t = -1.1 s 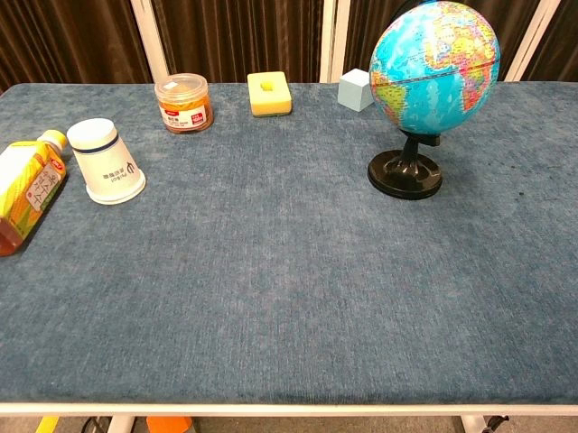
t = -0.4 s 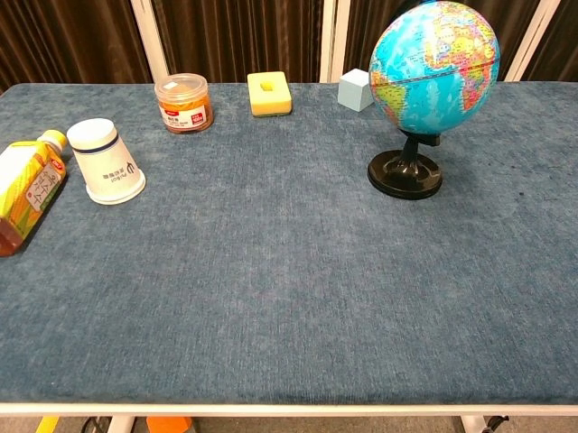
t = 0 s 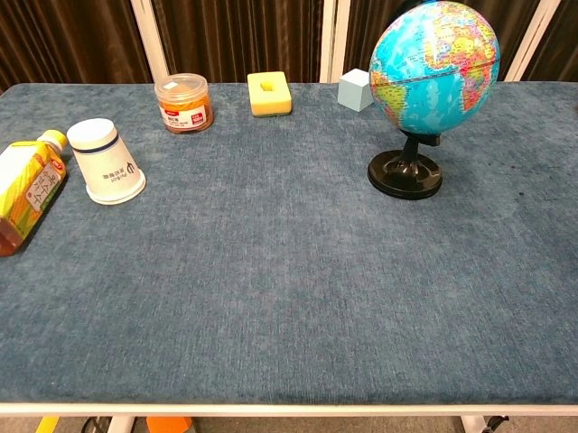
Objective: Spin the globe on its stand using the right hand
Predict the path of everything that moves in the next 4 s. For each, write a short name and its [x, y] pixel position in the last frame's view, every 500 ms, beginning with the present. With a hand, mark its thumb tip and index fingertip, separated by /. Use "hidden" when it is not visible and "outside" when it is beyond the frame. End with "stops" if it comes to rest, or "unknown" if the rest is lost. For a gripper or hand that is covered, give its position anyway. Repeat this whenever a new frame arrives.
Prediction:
right robot hand: outside [506, 126]/[458, 29] [527, 131]/[488, 33] [550, 119]/[519, 28] [525, 127]/[487, 31] [528, 141]/[493, 52] [544, 133]/[515, 43] [515, 141]/[476, 43] [505, 150]/[462, 55]

